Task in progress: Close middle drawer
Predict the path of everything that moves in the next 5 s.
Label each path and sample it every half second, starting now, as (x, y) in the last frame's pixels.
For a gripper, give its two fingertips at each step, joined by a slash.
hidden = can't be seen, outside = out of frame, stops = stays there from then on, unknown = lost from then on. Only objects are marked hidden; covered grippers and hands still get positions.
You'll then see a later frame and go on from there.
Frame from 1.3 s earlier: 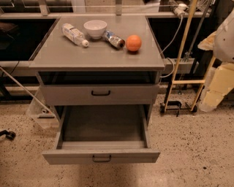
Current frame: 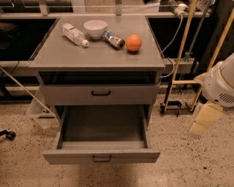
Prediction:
gray drawer with black handle: (102, 134) (102, 134) (102, 134) (102, 134) (102, 134) (102, 134) (102, 134) (102, 134) (102, 133) (102, 125) (103, 120)
robot gripper: (193, 136)/(195, 79) (184, 149)/(185, 94) (176, 162)/(175, 109) (169, 178)/(168, 127) (165, 185)/(164, 136) (160, 186)/(158, 142) (154, 186)/(150, 151) (150, 186)/(144, 156) (143, 186)/(138, 156) (131, 176)/(132, 142) (127, 172)/(130, 137)

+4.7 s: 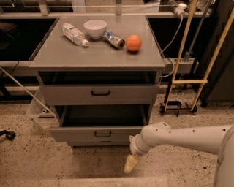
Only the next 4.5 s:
gray drawer with black handle: (102, 122) (103, 120) (103, 119) (103, 116) stops
robot gripper: (127, 172)/(131, 137) (125, 170)/(128, 135) (119, 164)/(123, 131) (113, 151)/(120, 122) (111, 145)/(119, 118) (110, 144)/(120, 118) (116, 142)/(130, 116) (128, 140)/(148, 116) (144, 140)/(174, 122) (157, 142)/(197, 127)

